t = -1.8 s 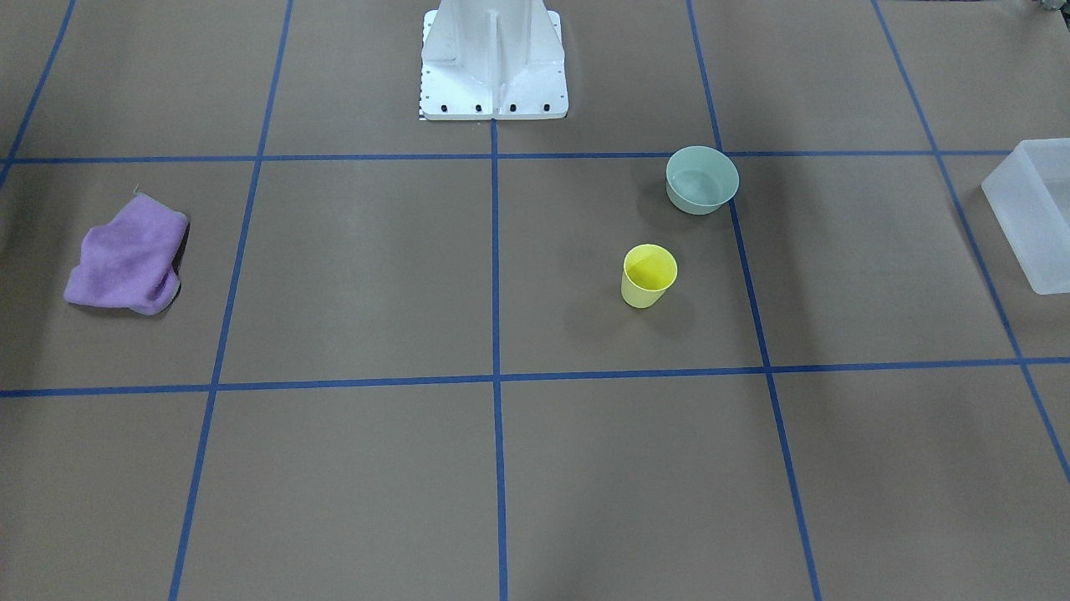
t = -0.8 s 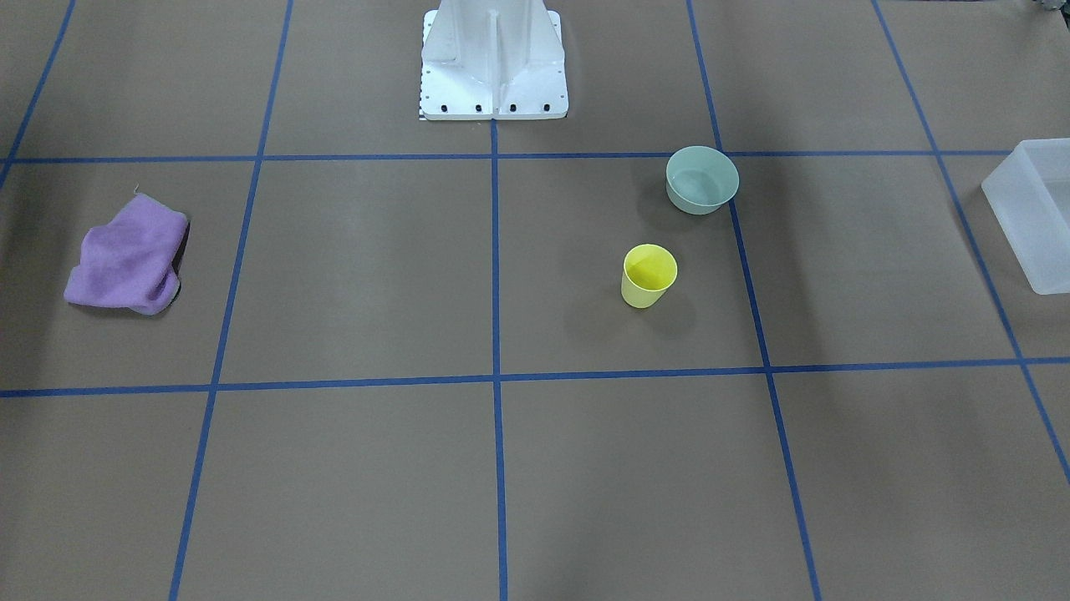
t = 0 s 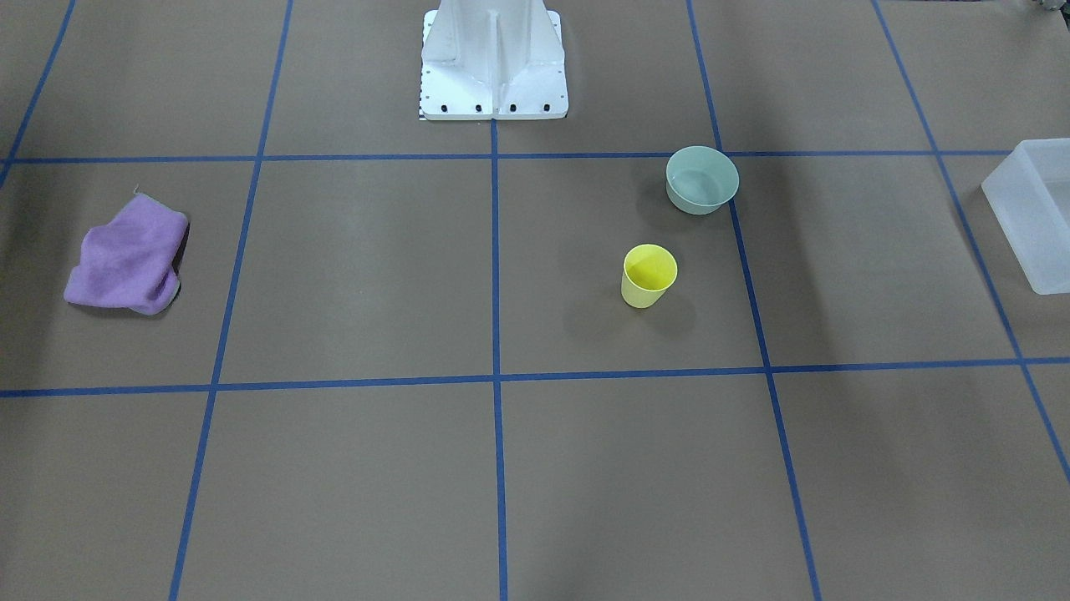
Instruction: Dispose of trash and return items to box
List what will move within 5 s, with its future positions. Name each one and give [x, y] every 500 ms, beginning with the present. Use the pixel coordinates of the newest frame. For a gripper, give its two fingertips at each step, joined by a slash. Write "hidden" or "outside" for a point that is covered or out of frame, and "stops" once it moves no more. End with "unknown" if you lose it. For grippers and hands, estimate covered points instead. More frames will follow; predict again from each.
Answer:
yellow cup: [649, 275] [649, 275] [649, 275] [649, 275] [649, 275] [649, 275] [649, 275] [641, 272] [642, 263] [677, 249] [747, 255]
robot's left gripper: outside outside outside/[1057, 258] [969, 285]/[912, 286] [828, 235]/[775, 241] [725, 235]/[673, 243] [695, 268]/[646, 278] [675, 277]/[643, 284] [651, 262]/[650, 263] [690, 252]/[689, 252] [843, 260]/[842, 261]
robot's right gripper: outside outside outside outside outside outside outside outside outside [2, 270]/outside [98, 265]/[30, 282]

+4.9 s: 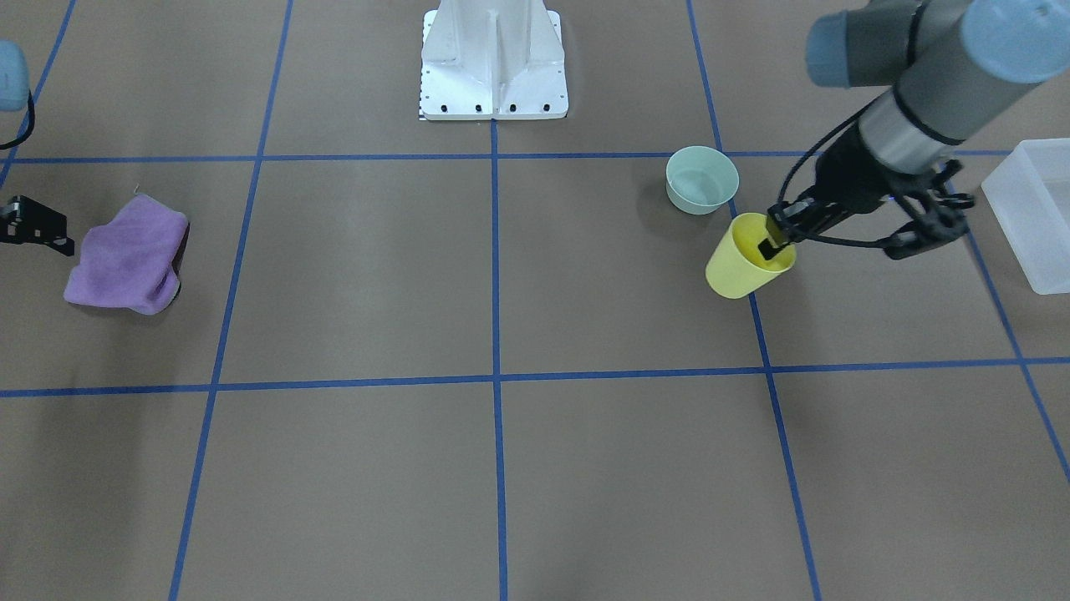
yellow cup: [747, 255] hidden hidden hidden hidden hidden hidden [1067, 215] stops
purple cloth: [129, 257] [129, 257] [129, 257] [125, 261] [118, 268] [110, 273] [80, 267] [52, 260] [34, 247] [16, 234] hidden
robot's left gripper: [811, 261]/[809, 261] [1046, 244]/[1044, 244] outside outside outside outside outside outside outside outside outside
robot's right gripper: [87, 264]/[19, 280] [124, 274]/[60, 291] [116, 281]/[82, 290] [106, 285]/[105, 285] [113, 276]/[112, 277] [81, 265]/[79, 266] [42, 253]/[41, 253] outside outside outside outside

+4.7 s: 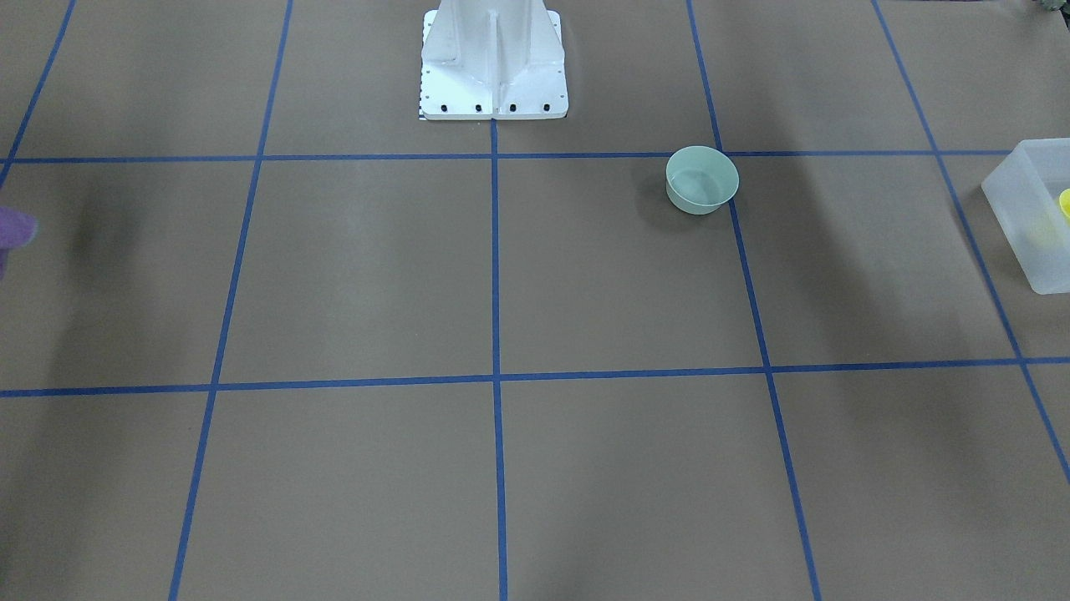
pale green bowl: [702, 180] [702, 180] [702, 180] [702, 180] [702, 180] [702, 180] [702, 180] [698, 177] [692, 171] [775, 189] [882, 214]
robot's left gripper: outside outside [1002, 206]/[955, 205] [854, 205]/[809, 207] [767, 199]/[722, 203] [753, 192]/[708, 195] [742, 188]/[702, 191] [723, 190]/[711, 191] [715, 175]/[714, 175] [742, 172]/[741, 172] [844, 197]/[843, 197]

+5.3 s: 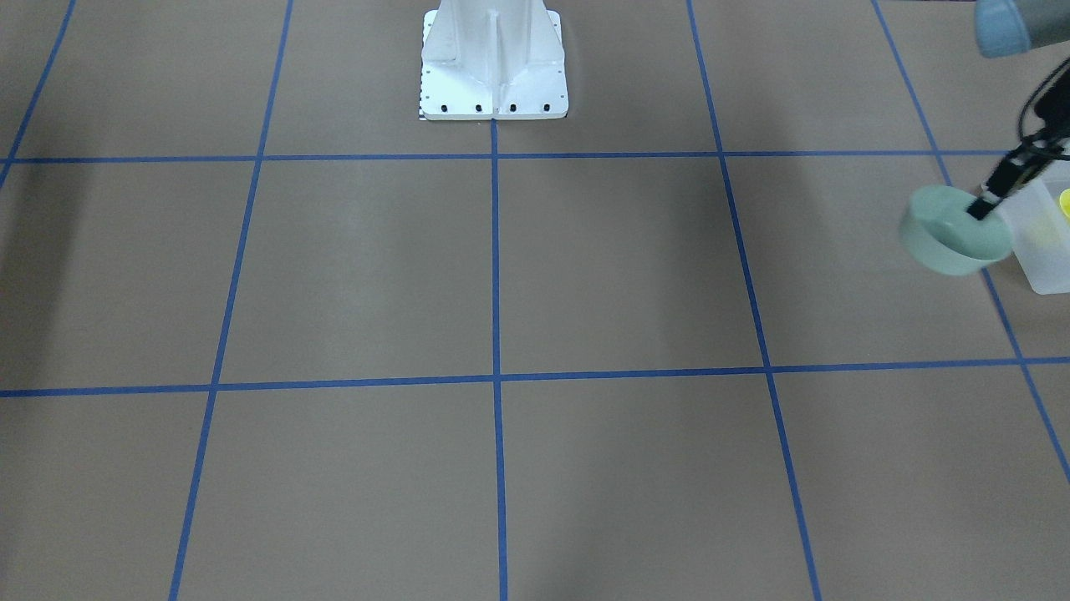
robot's left gripper: [995, 219]/[994, 220] outside outside outside outside outside outside outside outside outside outside

